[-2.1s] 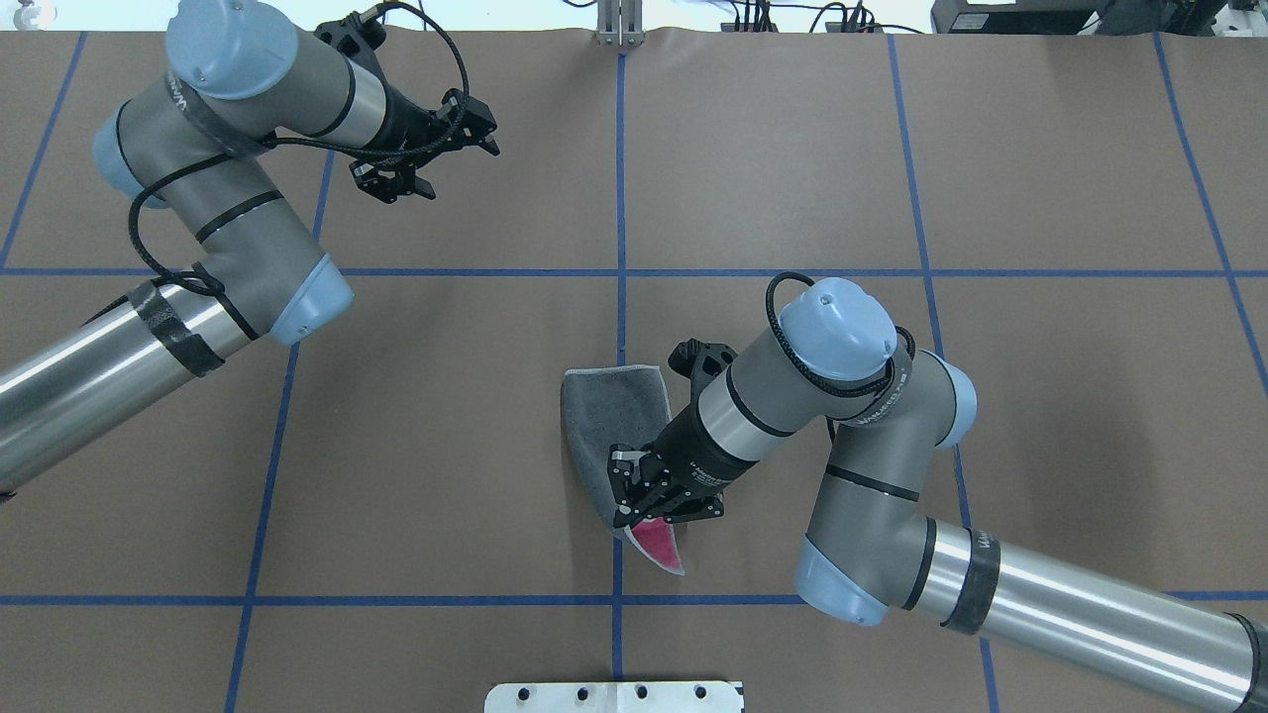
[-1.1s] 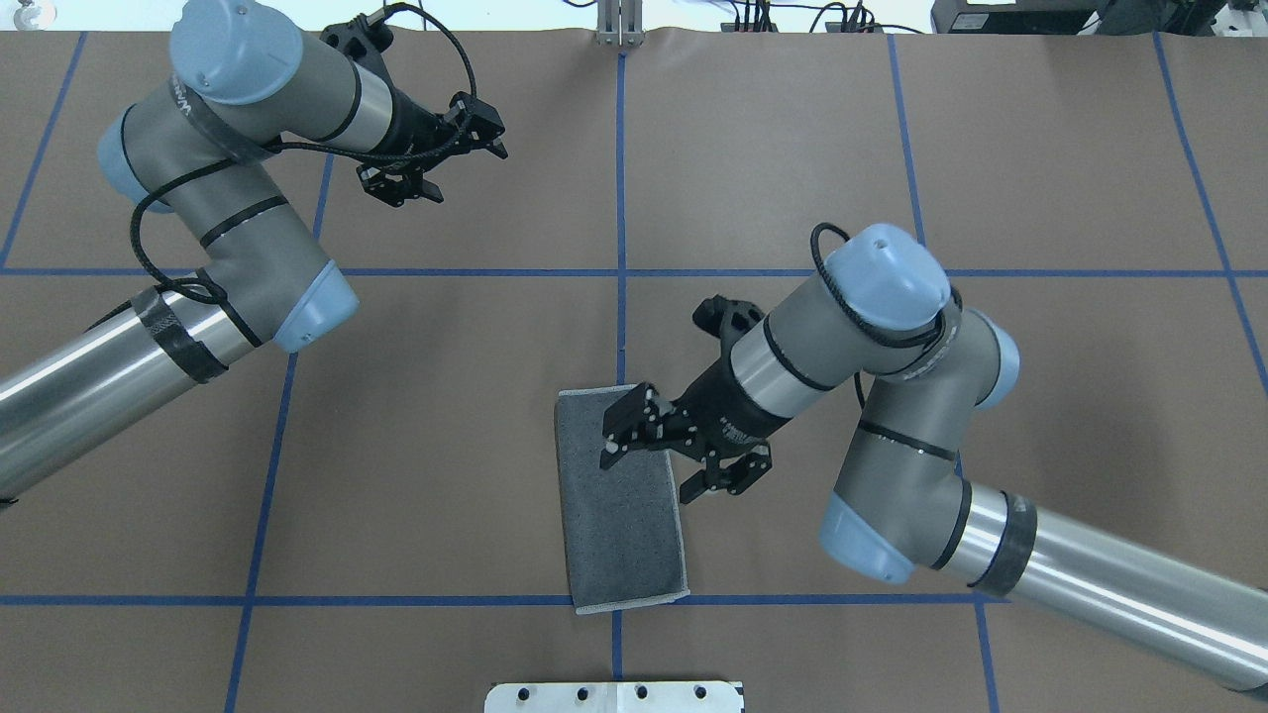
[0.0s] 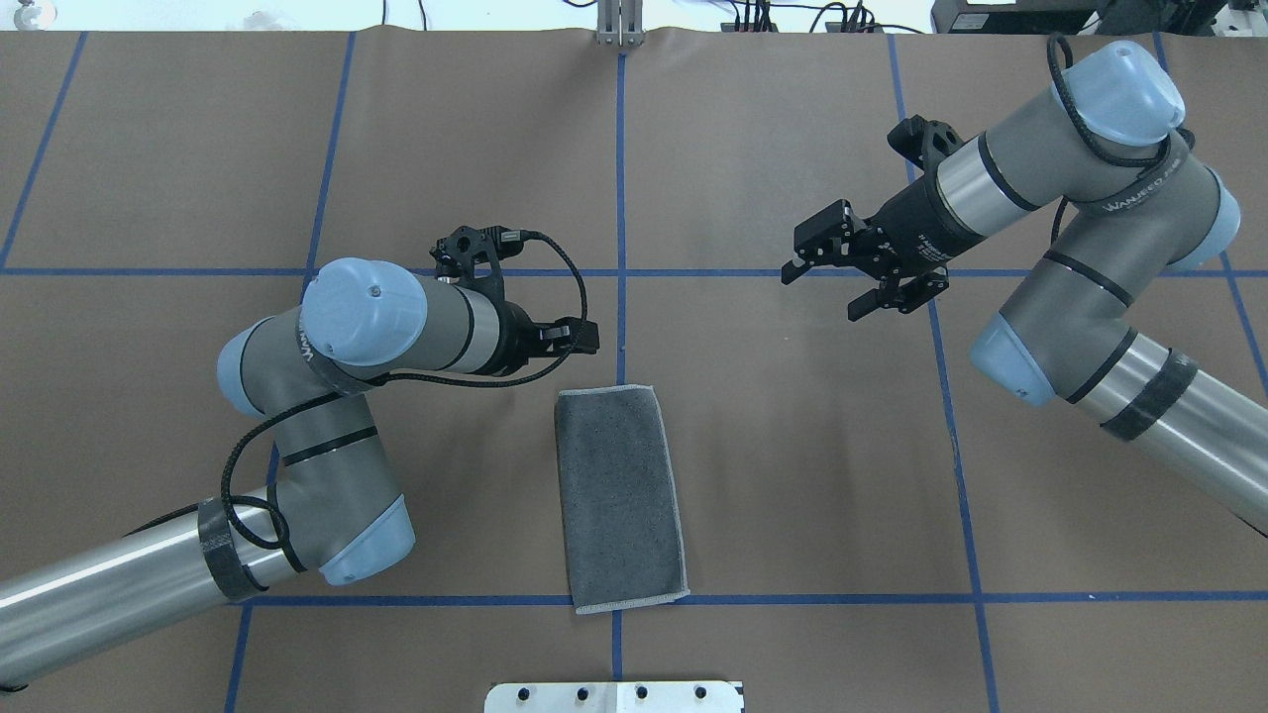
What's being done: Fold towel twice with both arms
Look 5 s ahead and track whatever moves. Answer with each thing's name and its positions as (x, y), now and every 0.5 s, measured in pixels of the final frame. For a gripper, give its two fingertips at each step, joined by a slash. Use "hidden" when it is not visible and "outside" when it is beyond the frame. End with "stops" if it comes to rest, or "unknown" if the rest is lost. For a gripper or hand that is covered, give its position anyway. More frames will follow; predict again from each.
grey and pink towel: (620, 497) (620, 497) (620, 497) (620, 497) (620, 497) (622, 497) (632, 477) (643, 437) (646, 380) (643, 342) (636, 321)
robot's left gripper: (530, 354)/(593, 343) (537, 380)/(594, 376) (545, 395)/(593, 393) (551, 405)/(591, 403) (567, 409)/(583, 408) (584, 407)/(586, 407) (617, 392)/(618, 392) (640, 340)/(641, 340) (631, 271)/(633, 270) (610, 233)/(611, 233) (599, 222)/(643, 212)

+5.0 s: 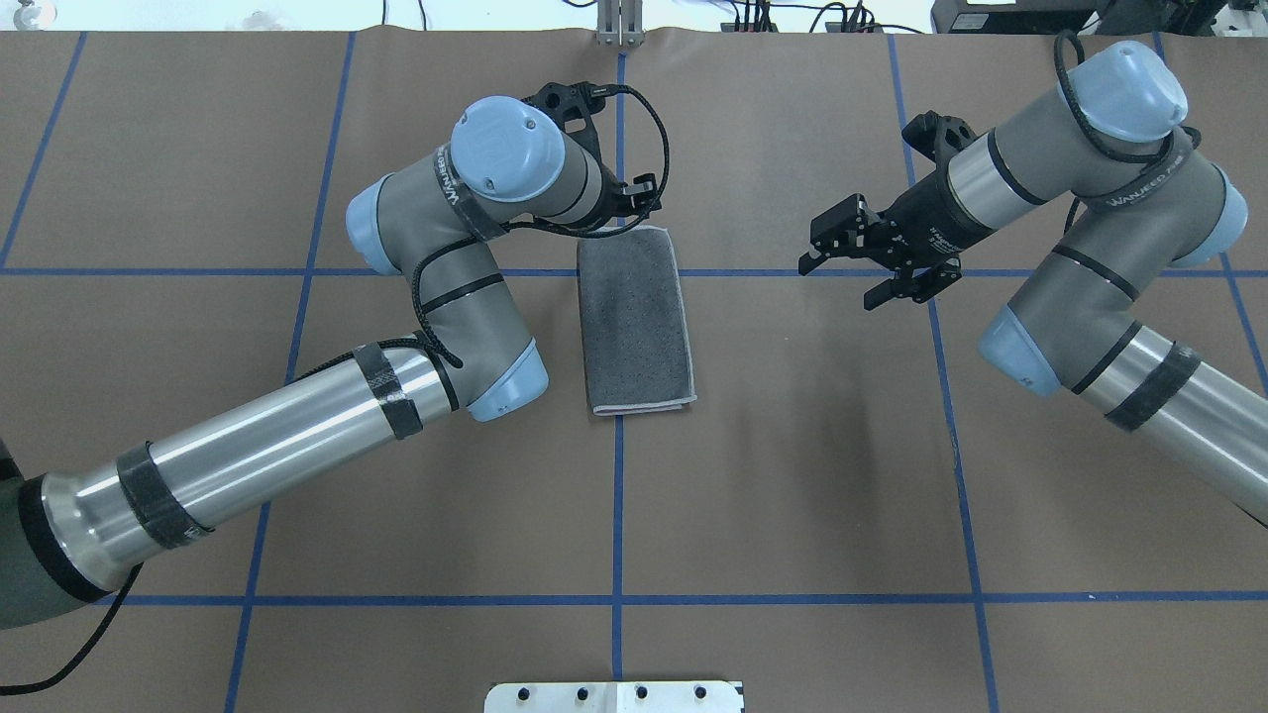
robot's left gripper: (600, 223)/(640, 214) (607, 233)/(673, 210) (578, 289)/(634, 242) (587, 371)/(636, 320) (588, 399)/(637, 350) (587, 411)/(636, 364) (593, 419)/(636, 380) (597, 418)/(633, 385) (602, 413)/(631, 387) (617, 397)/(619, 396) (616, 388)/(617, 387)

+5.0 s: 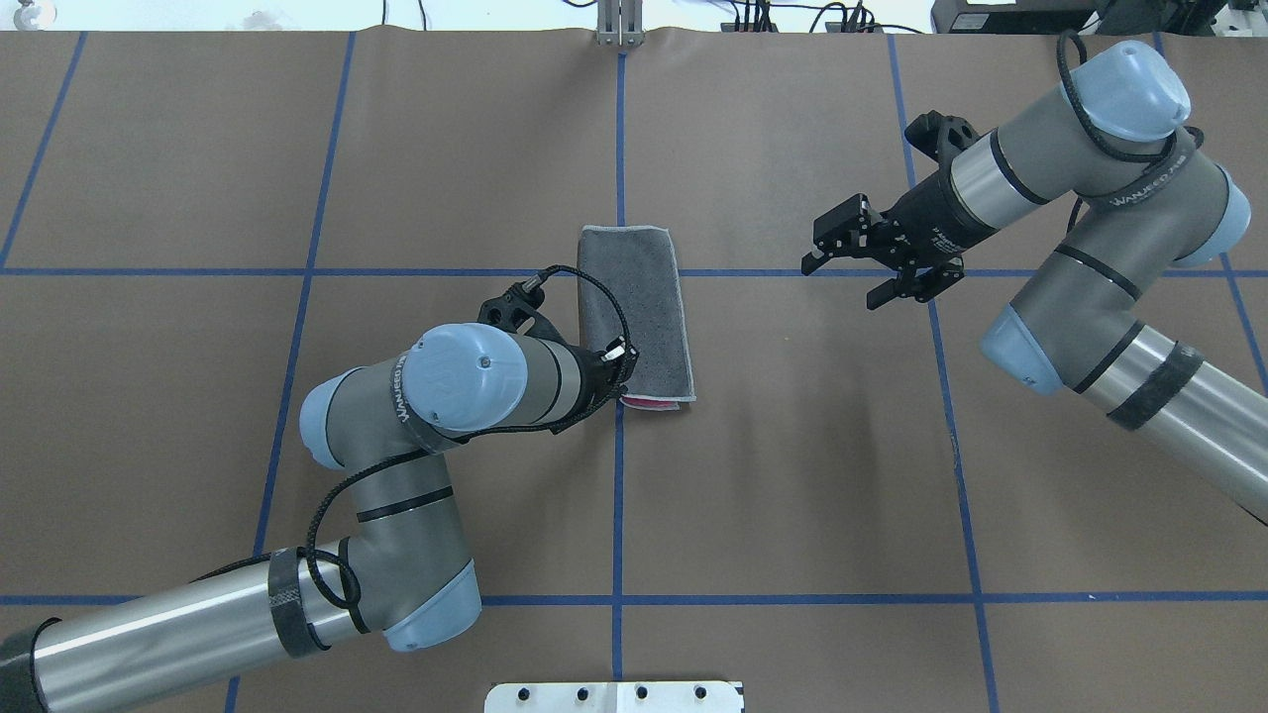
grey and pink towel: (636, 319) (631, 322) (625, 324) (622, 306) (626, 291) (626, 277) (626, 273) (622, 267) stops
robot's left gripper: (618, 388)/(619, 387) (601, 393)/(602, 392) (605, 383)/(606, 382) (595, 332)/(596, 331) (604, 300)/(605, 299) (606, 267)/(606, 266) (631, 243)/(632, 242) (613, 224)/(614, 223) (617, 218)/(618, 217) (618, 217)/(619, 216) (607, 232)/(629, 192)

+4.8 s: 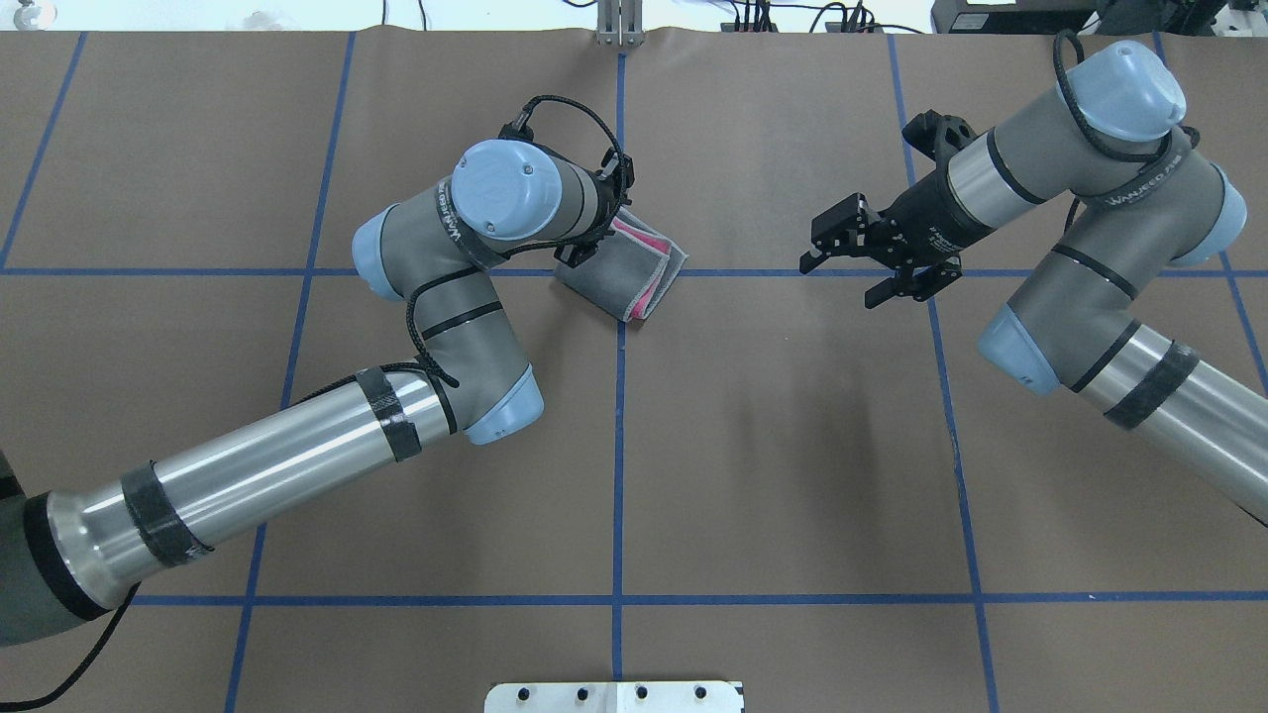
robot's left gripper: (611, 226)/(623, 204) (603, 222)/(636, 158) (567, 177)/(601, 110) (444, 149)/(484, 84) (365, 143)/(409, 82) (347, 136)/(392, 75) stops
robot's right gripper: (803, 269)/(863, 301) (798, 266)/(858, 298) (783, 259)/(844, 291) (733, 245)/(795, 276) (639, 264)/(700, 288) (584, 271)/(590, 273) (570, 262)/(570, 262) (565, 263)/(565, 263) (581, 265)/(581, 265) (586, 263)/(586, 263) (599, 225)/(599, 225)

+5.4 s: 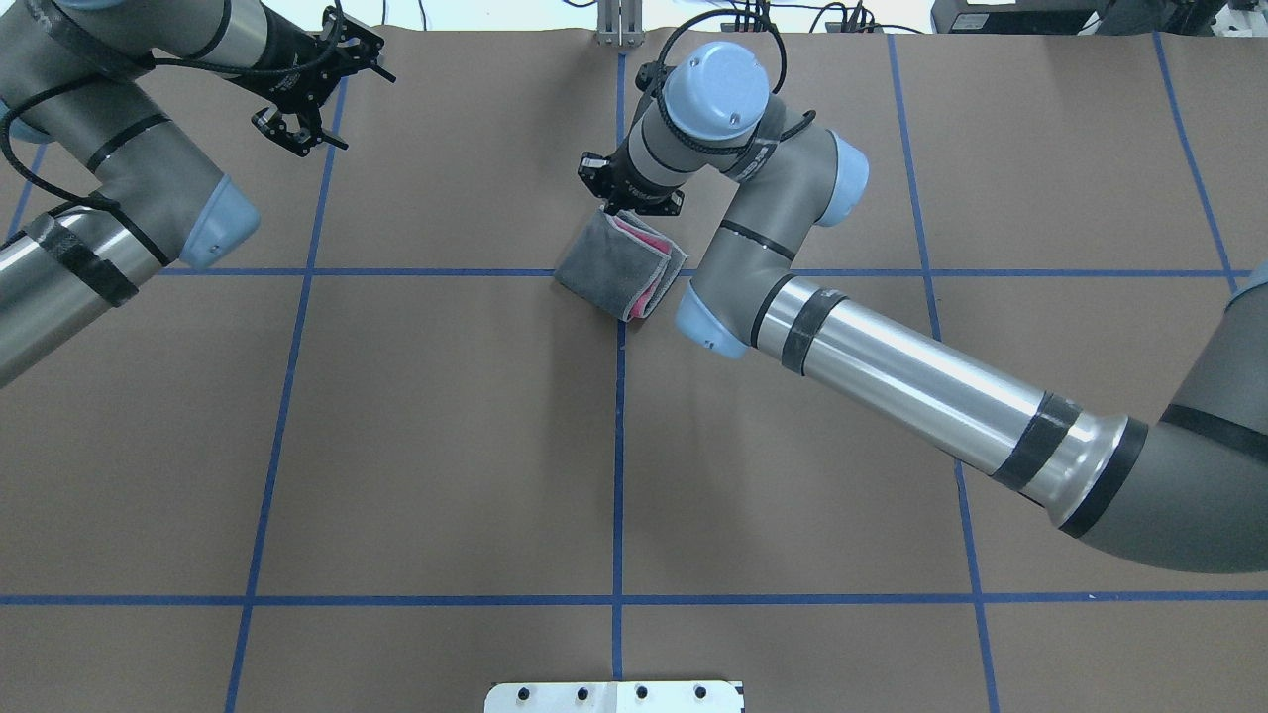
robot's left gripper: (344, 139)/(389, 79) (270, 100)/(323, 44) (75, 91)/(139, 61) (43, 96)/(111, 72) stops
robot's right gripper: (630, 181)/(638, 185) (714, 113)/(773, 140) (842, 108)/(913, 123) (793, 147)/(860, 154) (693, 186)/(754, 188) (635, 215)/(684, 214) (640, 229)/(676, 226) (649, 235)/(683, 230) (651, 242)/(677, 238) (655, 249)/(670, 246) (664, 244)/(664, 244)

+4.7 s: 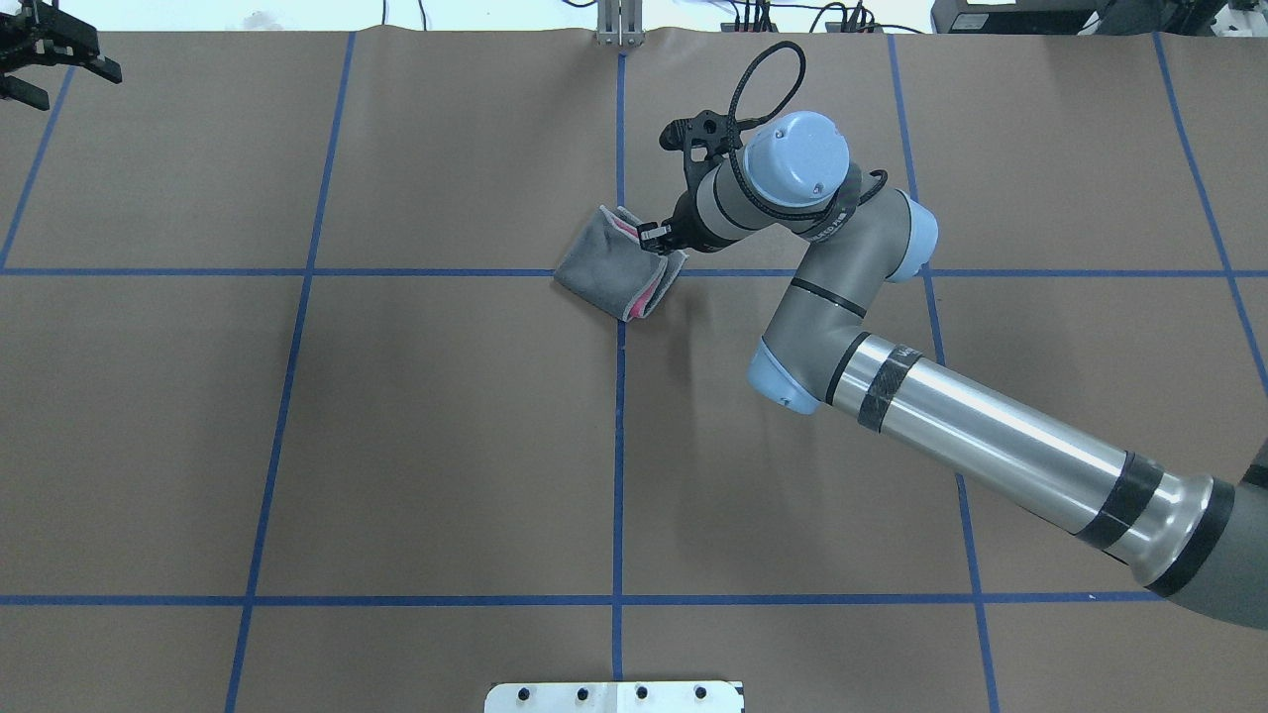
robot's right gripper: (661, 248)/(663, 248) (669, 236)/(669, 236) (687, 226)/(687, 226) (669, 224)/(697, 221) (625, 211)/(687, 209) (626, 230)/(644, 230) (609, 249)/(609, 249) (590, 240)/(590, 240) (578, 246)/(578, 246) (568, 263)/(568, 263) (559, 223)/(559, 223)

